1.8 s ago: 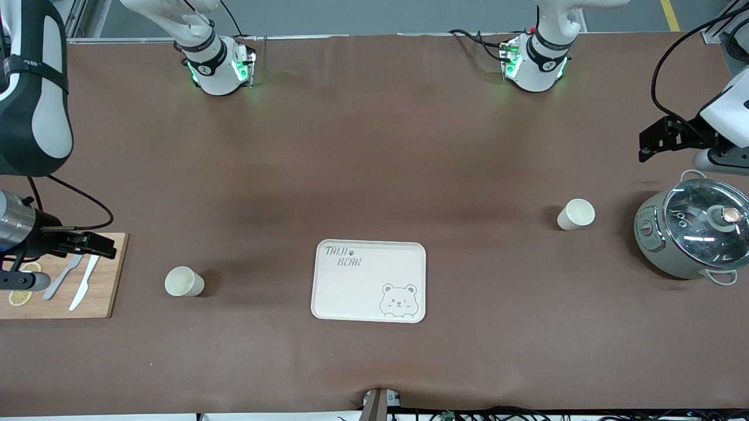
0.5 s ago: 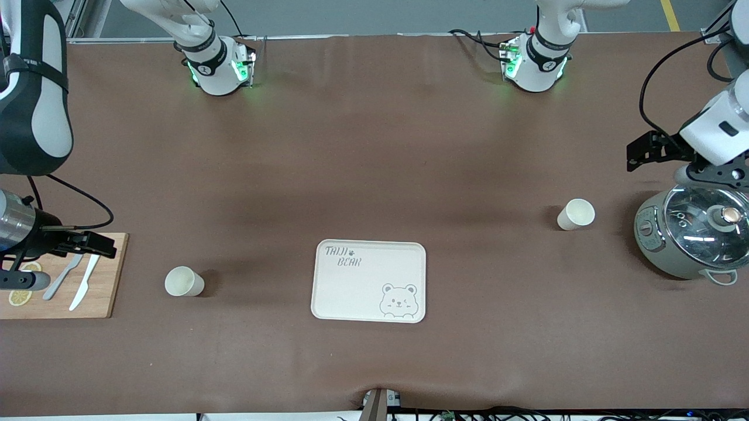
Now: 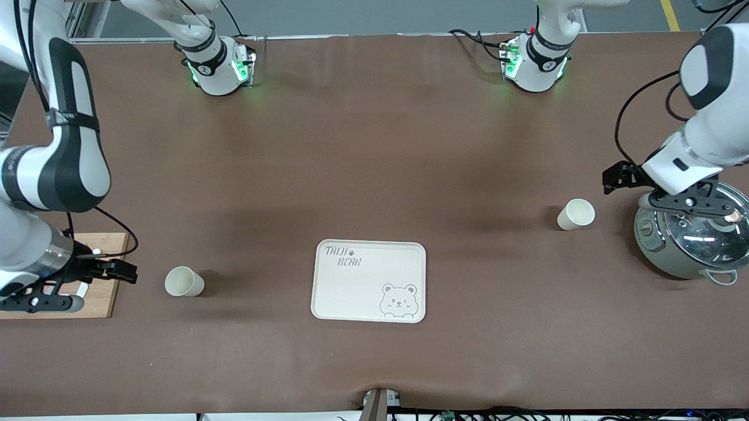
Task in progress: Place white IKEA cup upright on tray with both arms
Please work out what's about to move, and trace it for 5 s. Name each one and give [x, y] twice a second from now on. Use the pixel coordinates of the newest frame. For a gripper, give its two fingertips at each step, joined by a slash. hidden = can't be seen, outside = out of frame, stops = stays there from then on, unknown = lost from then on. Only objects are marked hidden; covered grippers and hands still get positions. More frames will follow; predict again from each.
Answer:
white cup: [576, 214] [576, 214] [576, 214] [576, 214] [576, 214] [576, 214] [576, 214] [572, 219] [568, 227] [556, 228] hidden
robot's left gripper: [607, 191]/[651, 196] [579, 197]/[617, 203] [565, 196]/[600, 201] [556, 207]/[590, 212] [550, 212]/[582, 216] [547, 212]/[578, 216] [555, 214]/[570, 216] [564, 215]/[565, 215] [562, 224]/[563, 224] [544, 227]/[545, 227] [525, 221]/[526, 221]
robot's right gripper: [93, 279]/[133, 279] [98, 290]/[136, 289] [119, 294]/[155, 292] [129, 294]/[164, 292] [134, 291]/[168, 290] [142, 287]/[175, 285] [146, 284]/[178, 282] [146, 285]/[179, 283] [148, 286]/[180, 283] [150, 286]/[182, 283] [154, 286]/[182, 284]

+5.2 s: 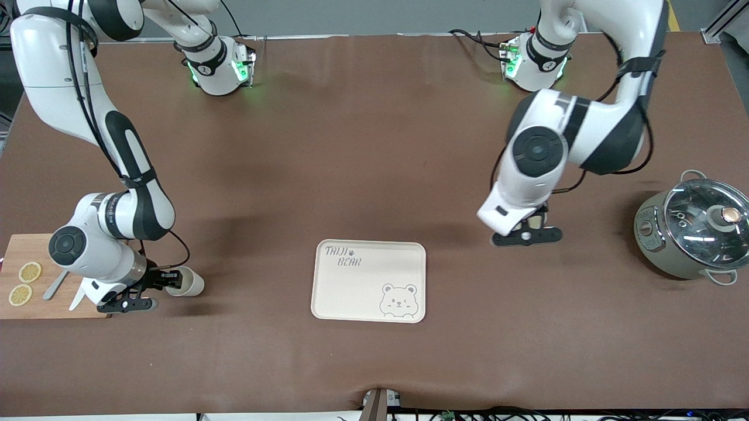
white cup: [184, 282] [180, 283] [180, 283] [179, 282] [172, 279] [188, 277] [225, 271] [272, 263] [312, 263] [321, 270] [317, 273]
robot's left gripper: [508, 219]/[510, 219] [468, 229]/[469, 229] [435, 246]/[436, 245] [419, 253]/[420, 253] [400, 256]/[401, 255] [392, 257]/[393, 256] [392, 257]/[393, 257] [396, 253]/[397, 252] [396, 252]/[397, 252] [396, 253]/[399, 252] [389, 255]/[407, 250]
robot's right gripper: [161, 286]/[179, 285] [171, 287]/[172, 287] [171, 287]/[172, 287] [170, 286]/[172, 286] [161, 283]/[163, 283] [180, 277]/[181, 277] [213, 269]/[215, 270] [266, 257]/[267, 258] [309, 258]/[311, 259] [316, 264]/[317, 265] [307, 269]/[309, 269]

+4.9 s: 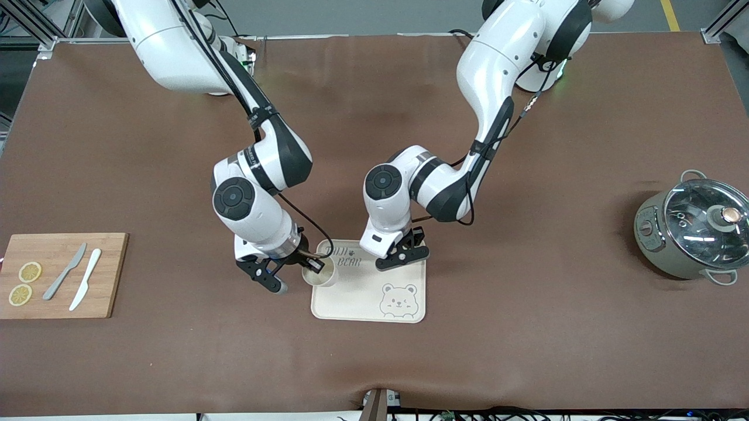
white cup: [320, 271] [310, 276] [304, 279] [322, 276] [339, 272] stops
robot's left gripper: [390, 255]/[407, 250] [392, 252]/[410, 247] [399, 229]/[424, 222] [435, 236]/[468, 230] [505, 269]/[539, 267] [538, 292]/[570, 292] [556, 297]/[586, 299] [551, 295]/[581, 297] [556, 288]/[589, 289] [568, 255]/[607, 256] [589, 211]/[632, 211]
robot's right gripper: [313, 266]/[314, 266] [294, 275]/[295, 276] [296, 274]/[297, 275] [320, 264]/[322, 265] [333, 268]/[334, 269] [328, 270]/[329, 271] [328, 271]/[329, 271] [331, 270]/[332, 271] [327, 268]/[335, 273] [317, 262]/[343, 277] [317, 263]/[343, 278]

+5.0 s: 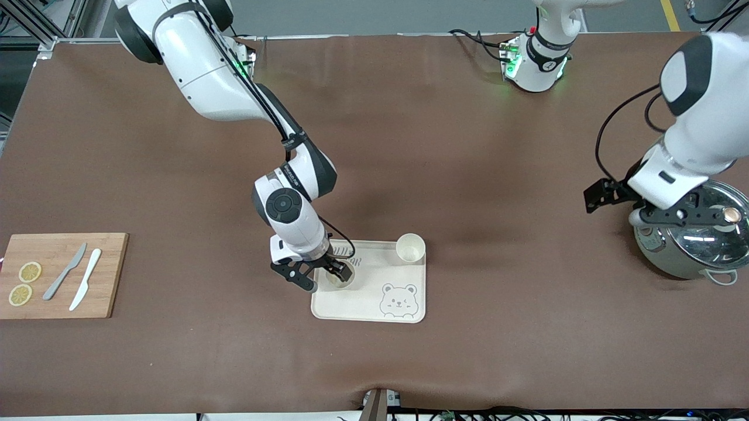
robot's left gripper: [589, 211]/[632, 211] [617, 172]/[665, 171] [643, 161]/[692, 161] [658, 150]/[711, 152] [638, 154]/[689, 158] [619, 164]/[670, 171] [620, 164]/[671, 171] [618, 173]/[668, 180] [622, 174]/[672, 181] [627, 177]/[678, 183] [628, 183]/[680, 190]
robot's right gripper: [317, 263]/[343, 278] [314, 259]/[341, 274] [293, 234]/[323, 251] [223, 210]/[259, 225] [161, 215]/[199, 224] [135, 220]/[173, 227] [117, 224]/[155, 227] [96, 228]/[138, 231] [67, 225]/[112, 227] stops

